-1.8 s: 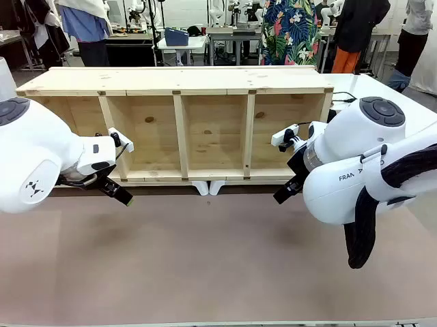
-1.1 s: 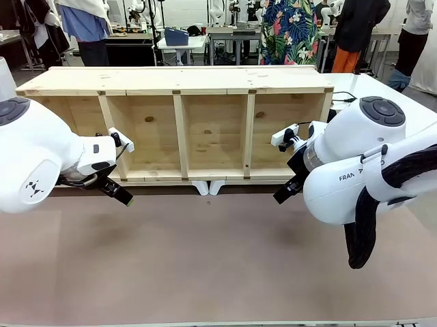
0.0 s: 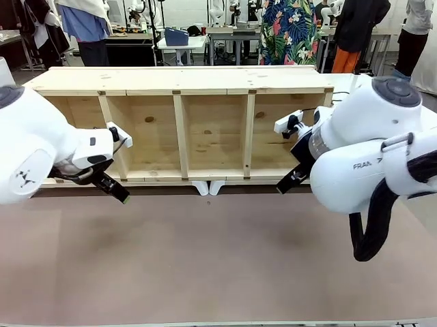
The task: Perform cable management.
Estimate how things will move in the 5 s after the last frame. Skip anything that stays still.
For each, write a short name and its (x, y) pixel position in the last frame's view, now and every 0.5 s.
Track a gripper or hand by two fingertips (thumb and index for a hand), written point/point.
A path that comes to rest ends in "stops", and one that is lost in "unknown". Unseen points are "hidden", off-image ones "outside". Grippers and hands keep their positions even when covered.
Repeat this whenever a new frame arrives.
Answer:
black power cable with plug: (352, 110) (352, 110) (352, 110) (352, 110) (352, 110) (350, 98) hidden hidden hidden hidden hidden
human hand: outside outside outside outside outside (338, 5)/(345, 4) (290, 22)/(287, 23) outside outside outside outside
robot's left gripper: (130, 201)/(107, 186) (113, 174)/(87, 157) (82, 156)/(47, 138) (53, 150)/(10, 134) stops
robot's right gripper: (304, 174)/(281, 190) (323, 148)/(296, 165) (350, 124)/(316, 141) (364, 115)/(326, 132) stops

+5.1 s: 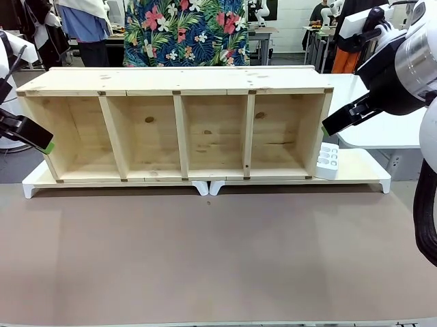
black power cable with plug: hidden hidden hidden hidden hidden (128, 188) (126, 196) (127, 200) (125, 205) (126, 210) (128, 213)

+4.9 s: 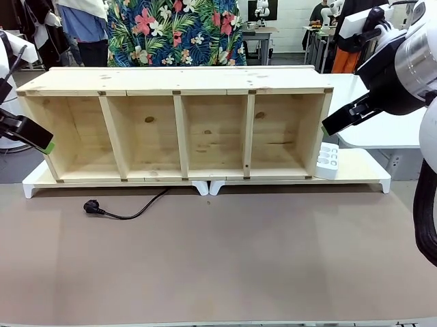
robot's right gripper: (365, 114)/(327, 131) (365, 114)/(327, 131) (365, 114)/(327, 131) (365, 114)/(327, 131) (365, 114)/(327, 131) (357, 114)/(320, 132) (290, 106)/(259, 128) (234, 119)/(210, 142) (206, 123)/(185, 146) (173, 135)/(153, 160) (154, 136)/(136, 162)

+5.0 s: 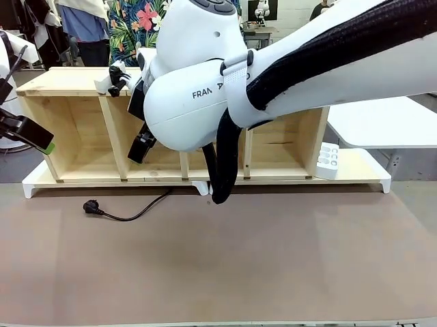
robot's right gripper: (154, 136)/(136, 162) (155, 137)/(136, 162) (146, 144)/(129, 169) (126, 155)/(112, 176) (110, 170)/(98, 191) (104, 180)/(93, 200) (104, 186)/(93, 206) (106, 191)/(94, 210) (104, 202)/(92, 221) stops

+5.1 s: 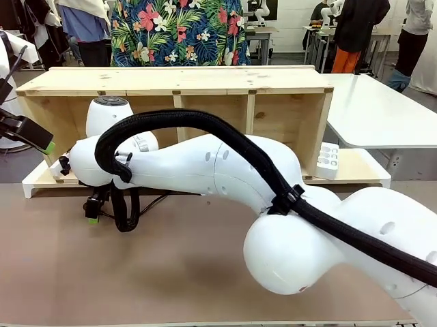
black power cable with plug: (128, 214) (128, 214) (128, 214) (127, 213) (125, 213) (124, 212) (123, 212) (123, 212) (121, 212) stops
robot's right gripper: (105, 202)/(93, 223) (103, 203)/(92, 224) (105, 209)/(97, 224) (103, 216)/(100, 220) stops

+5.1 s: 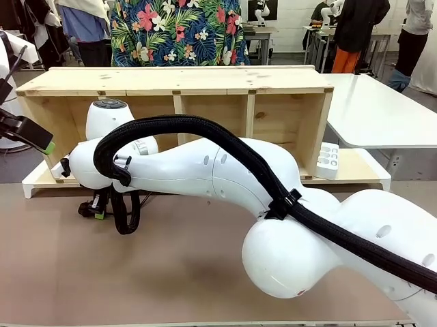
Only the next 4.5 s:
black power cable with plug: (118, 211) (114, 208) (116, 208) (121, 207) (126, 208) (137, 210) (149, 213) (160, 216) (166, 217) (172, 219)
robot's right gripper: (101, 215)/(99, 218) (98, 213)/(96, 216) (100, 213)/(98, 216) (106, 213)/(104, 216) (113, 214)/(111, 217) (125, 220)/(124, 223) (140, 224)/(138, 227) (145, 228)/(143, 231) (146, 227)/(143, 231) (159, 231)/(156, 235)

